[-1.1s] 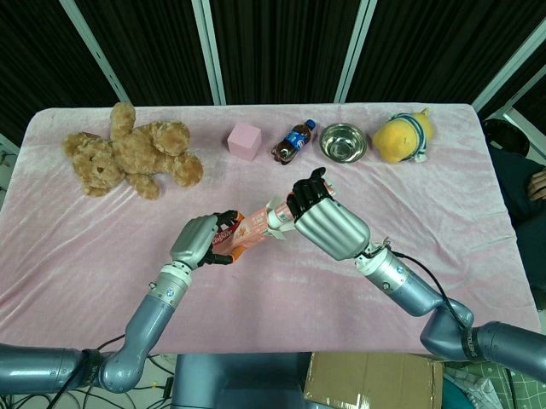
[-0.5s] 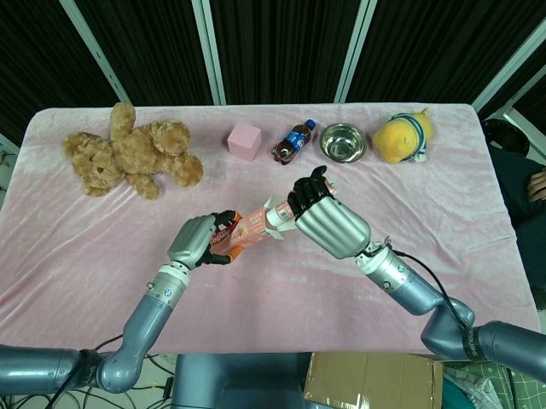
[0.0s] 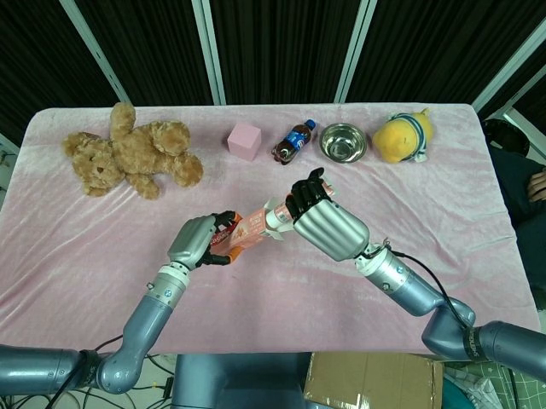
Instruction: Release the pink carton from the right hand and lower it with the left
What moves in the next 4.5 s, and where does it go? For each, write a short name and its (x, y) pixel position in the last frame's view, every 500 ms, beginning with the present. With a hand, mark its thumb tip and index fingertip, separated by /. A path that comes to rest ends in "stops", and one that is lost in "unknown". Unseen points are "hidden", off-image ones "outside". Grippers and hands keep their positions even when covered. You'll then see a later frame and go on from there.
pink toothpaste carton: (241, 233) (242, 233) (246, 231) (251, 226) (247, 216) (235, 208) (229, 206) (230, 208) (216, 225) (189, 246)
pink toothpaste tube: (297, 206) (296, 207) (283, 212) (266, 218) (257, 212) (240, 204) (231, 203) hidden hidden hidden
left hand: (241, 248)/(240, 217) (242, 248)/(241, 217) (246, 246)/(245, 215) (250, 242)/(249, 210) (246, 234)/(243, 201) (232, 225)/(227, 192) (228, 228)/(217, 194) (229, 229)/(218, 196) (211, 241)/(210, 210) (180, 259)/(184, 231)
right hand: (302, 210)/(291, 200) (301, 211)/(290, 202) (300, 211)/(285, 198) (303, 207)/(282, 189) (316, 191)/(298, 169) (331, 176)/(311, 153) (334, 176)/(314, 153) (337, 177)/(318, 155) (352, 176)/(334, 155) (372, 188)/(355, 167)

